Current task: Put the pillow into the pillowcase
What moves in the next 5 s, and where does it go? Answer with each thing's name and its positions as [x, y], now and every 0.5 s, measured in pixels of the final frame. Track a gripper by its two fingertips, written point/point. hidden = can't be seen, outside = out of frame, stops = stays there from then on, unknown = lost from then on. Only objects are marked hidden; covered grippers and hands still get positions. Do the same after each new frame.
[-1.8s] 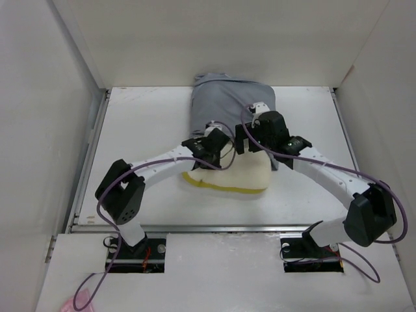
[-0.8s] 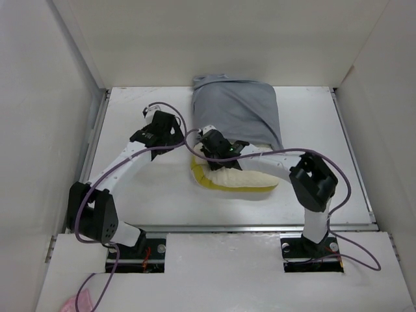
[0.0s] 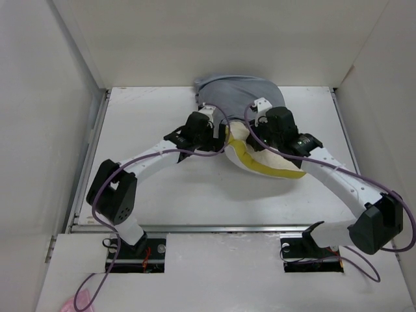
cream pillow with yellow band: [252, 129] [260, 131] [262, 132] [256, 125] [237, 113] [220, 121] [209, 129] [207, 130] [207, 130] [202, 126] [196, 122]
grey pillowcase: [240, 105] [255, 101] [259, 102] [250, 107] [227, 101] [209, 109] [201, 122] [200, 125] [200, 125] [197, 123] [193, 120]
robot's left gripper: [203, 142]/[225, 145] [214, 131]/[227, 133] [221, 129]/[222, 129] [225, 142]/[226, 142] [215, 146]/[216, 146] [205, 156]/[206, 157] [185, 155]/[210, 156] [223, 162]/[245, 175] [234, 157]/[250, 170] [235, 153]/[236, 154] [227, 147]/[229, 148]
robot's right gripper: [247, 140]/[247, 140] [249, 138]/[249, 138] [251, 139]/[251, 139] [253, 122]/[253, 122] [244, 103]/[244, 103] [215, 116]/[216, 116] [199, 149]/[216, 134] [263, 138]/[282, 141] [277, 140]/[295, 148] [258, 152]/[273, 154] [249, 143]/[264, 144]

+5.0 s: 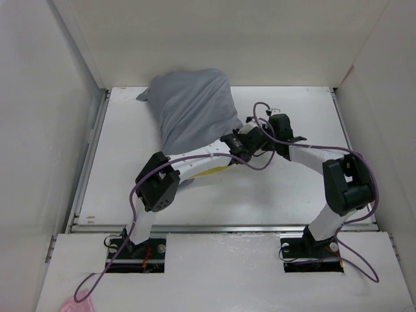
cream pillow with yellow band: [196, 122] [196, 120] [201, 118] [213, 123] [219, 127] [220, 123] [224, 126] [229, 130] [230, 131] [231, 128] [242, 123]
grey pillowcase: [192, 120] [192, 121] [200, 122] [213, 125] [218, 127] [220, 124] [224, 127] [228, 132] [229, 133] [230, 132] [242, 129]
robot's left gripper: [227, 147]/[229, 148] [221, 140]/[223, 141] [220, 121]/[223, 122] [216, 128]/[240, 133] [227, 158]/[234, 161] [225, 159]/[226, 159] [221, 128]/[223, 128] [207, 160]/[221, 162] [171, 164]/[197, 160] [168, 176]/[189, 170] [216, 170]/[217, 170]
robot's right gripper: [249, 143]/[264, 144] [239, 131]/[239, 131] [256, 130]/[256, 130] [270, 143]/[270, 143] [270, 143]/[270, 143] [274, 143]/[274, 143] [286, 140]/[286, 140] [273, 160]/[280, 159] [243, 171]/[259, 163] [245, 159]/[247, 159] [265, 144]/[285, 144]

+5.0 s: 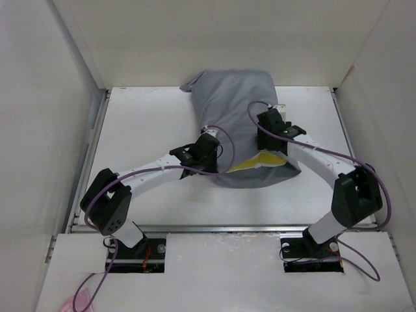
cream pillow with yellow band: [242, 122] [246, 126] [246, 126] hidden [226, 123] [226, 133] [226, 138] [226, 138] hidden hidden hidden
grey pillowcase: [242, 129] [244, 127] [245, 127] [243, 121] [229, 120] [222, 134] [222, 141] [216, 144] [202, 151] [194, 156] [203, 149]
robot's left gripper: [215, 170]/[216, 170] [222, 167]/[224, 167] [222, 170]/[223, 171] [235, 141]/[237, 141] [232, 141]/[236, 143] [222, 130]/[248, 140] [196, 107]/[219, 108] [202, 134]/[203, 134] [185, 152]/[201, 150] [176, 145]/[194, 141] [168, 147]/[183, 144]
robot's right gripper: [264, 144]/[282, 144] [246, 173]/[265, 168] [250, 165]/[256, 165] [251, 127]/[251, 127] [238, 115]/[247, 114] [253, 156]/[275, 159] [259, 162]/[278, 165] [259, 158]/[275, 161] [259, 121]/[277, 123] [221, 117]/[237, 107] [264, 107]/[264, 107]

